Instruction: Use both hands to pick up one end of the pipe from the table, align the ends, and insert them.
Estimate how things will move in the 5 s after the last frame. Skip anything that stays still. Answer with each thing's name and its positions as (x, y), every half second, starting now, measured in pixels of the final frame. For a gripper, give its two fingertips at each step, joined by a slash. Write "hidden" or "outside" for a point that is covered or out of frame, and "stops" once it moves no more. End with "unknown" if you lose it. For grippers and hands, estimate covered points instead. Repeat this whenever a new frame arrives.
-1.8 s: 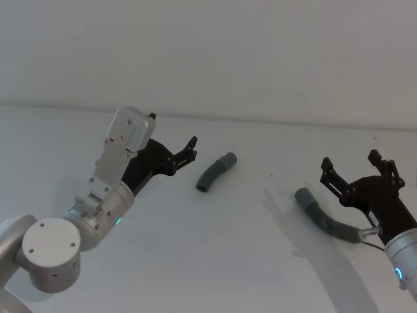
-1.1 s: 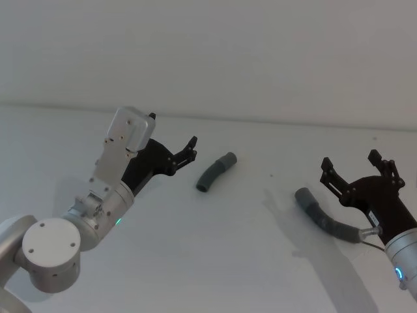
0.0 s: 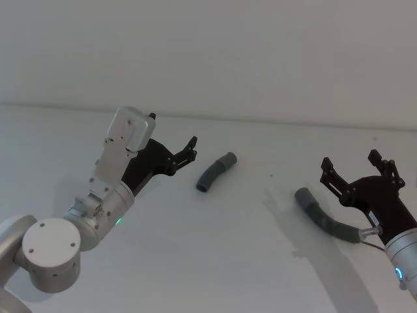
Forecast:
left gripper: (152, 115)/(194, 138) (152, 115)/(194, 138) (152, 115)/(194, 138) (152, 115)/(194, 138) (159, 119)/(199, 141) (169, 125)/(208, 145) (180, 131)/(217, 150) (192, 134)/(226, 153) (199, 139)/(231, 160) (200, 146)/(231, 167) (201, 149)/(231, 171)
right gripper: (326, 160)/(374, 153) (326, 160)/(374, 153) (326, 160)/(374, 153) (326, 160)/(374, 153) (324, 164)/(370, 155) (321, 170)/(364, 158) (317, 176)/(357, 162) (320, 183)/(357, 167) (323, 191)/(359, 175) (323, 198)/(359, 183) (322, 206)/(357, 189)

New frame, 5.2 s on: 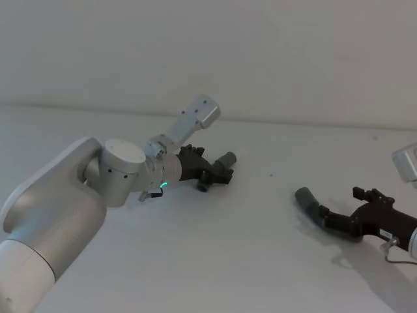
left gripper: (201, 150)/(231, 171) (205, 147)/(234, 170) (213, 143)/(243, 164) (209, 148)/(239, 168) (205, 153)/(236, 172) (210, 154)/(240, 173) (213, 154)/(243, 173) (213, 155)/(243, 174) (215, 156)/(241, 173) (219, 159)/(236, 170) (221, 160)/(234, 169)
right gripper: (322, 210)/(356, 192) (317, 220)/(349, 200) (313, 224)/(347, 205) (315, 225)/(349, 206) (317, 226)/(351, 207) (318, 228)/(351, 209) (318, 229)/(350, 211) (323, 228)/(344, 214) (329, 225)/(340, 217) stops

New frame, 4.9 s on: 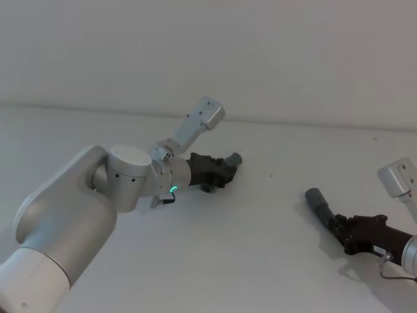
short gray hose with white connector: (223, 168) (223, 168) (223, 168) (223, 168) (223, 168) (223, 167) (225, 144) (224, 134) (224, 129) (223, 123) (223, 122)
long gray corrugated hose: (331, 222) (330, 222) (330, 222) (330, 222) (330, 222) (330, 221) (328, 200) (330, 174) (332, 149) (334, 124) (326, 127)
left gripper: (221, 160)/(234, 169) (221, 160)/(234, 169) (221, 160)/(234, 169) (221, 160)/(234, 169) (221, 160)/(234, 169) (221, 159)/(234, 167) (223, 137)/(235, 145) (223, 127)/(235, 135) (223, 121)/(235, 130) (222, 115)/(234, 125) (222, 114)/(234, 124)
right gripper: (330, 224)/(338, 218) (330, 224)/(338, 218) (330, 224)/(338, 218) (330, 224)/(338, 218) (330, 224)/(338, 218) (330, 224)/(338, 218) (328, 201)/(335, 195) (329, 176)/(336, 170) (332, 151)/(339, 145) (334, 127)/(342, 120) (326, 129)/(333, 122)

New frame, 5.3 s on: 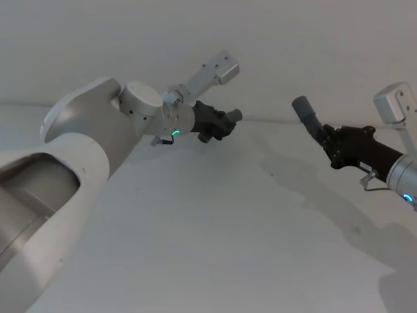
short gray hose with white connector: (223, 122) (223, 122) (223, 122) (223, 122) (223, 122) (223, 122) (222, 123) (218, 126) (211, 128) (204, 129) (196, 131)
long gray corrugated hose: (319, 133) (317, 138) (316, 143) (324, 148) (336, 153) (346, 157) stops
left gripper: (222, 113)/(234, 124) (222, 113)/(234, 124) (222, 113)/(234, 124) (222, 113)/(234, 124) (222, 113)/(234, 124) (222, 114)/(234, 124) (221, 115)/(233, 125) (217, 116)/(229, 126) (210, 118)/(223, 127) (202, 119)/(215, 128) (193, 120)/(207, 130)
right gripper: (319, 134)/(326, 128) (318, 140)/(325, 133) (317, 145)/(324, 139) (325, 149)/(334, 145) (337, 154)/(346, 151) (347, 158)/(356, 156) stops

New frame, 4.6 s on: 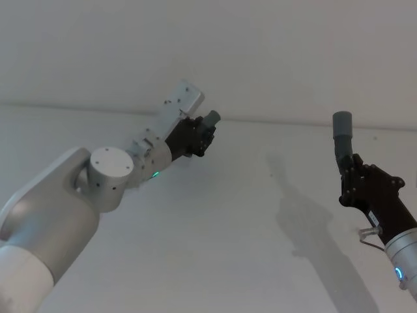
short gray hose with white connector: (203, 130) (194, 131) (185, 132) (177, 132) (171, 132) (171, 132) (180, 134) (197, 137) (213, 141) (214, 147) (216, 152)
long gray corrugated hose: (346, 157) (346, 157) (346, 157) (346, 157) (346, 157) (346, 157) (344, 151) (337, 153) (330, 154) (324, 162) (318, 170)
left gripper: (200, 119)/(214, 128) (191, 120)/(205, 130) (181, 121)/(196, 130) (171, 121)/(188, 131) (165, 121)/(183, 132) (165, 121)/(182, 132) (176, 123)/(194, 136) (197, 125)/(211, 142) (218, 128)/(228, 148) (221, 133)/(229, 154) (224, 139)/(231, 160)
right gripper: (347, 158)/(356, 156) (347, 158)/(356, 156) (347, 158)/(356, 156) (347, 158)/(356, 156) (347, 158)/(356, 156) (347, 158)/(356, 156) (345, 153)/(354, 150) (338, 155)/(347, 149) (330, 157)/(339, 148) (325, 166)/(332, 157) (319, 175)/(326, 166)

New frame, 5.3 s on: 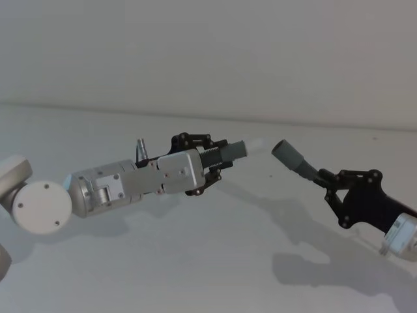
short gray hose with white connector: (216, 156) (217, 160) (217, 164) (217, 166) stops
long gray corrugated hose: (314, 175) (314, 181) (314, 187) (314, 188) (313, 186) (310, 181) (308, 177) (306, 175) (305, 173) stops
left gripper: (225, 142)/(231, 164) (226, 147)/(231, 168) (227, 151)/(231, 173) (228, 154)/(232, 176) stops
right gripper: (316, 180)/(322, 171) (317, 187)/(322, 177) (317, 194)/(322, 183) (317, 195)/(322, 185) (315, 192)/(320, 182) (312, 187)/(316, 177) (308, 182)/(313, 173) (307, 180)/(311, 171) (306, 179)/(310, 169) stops

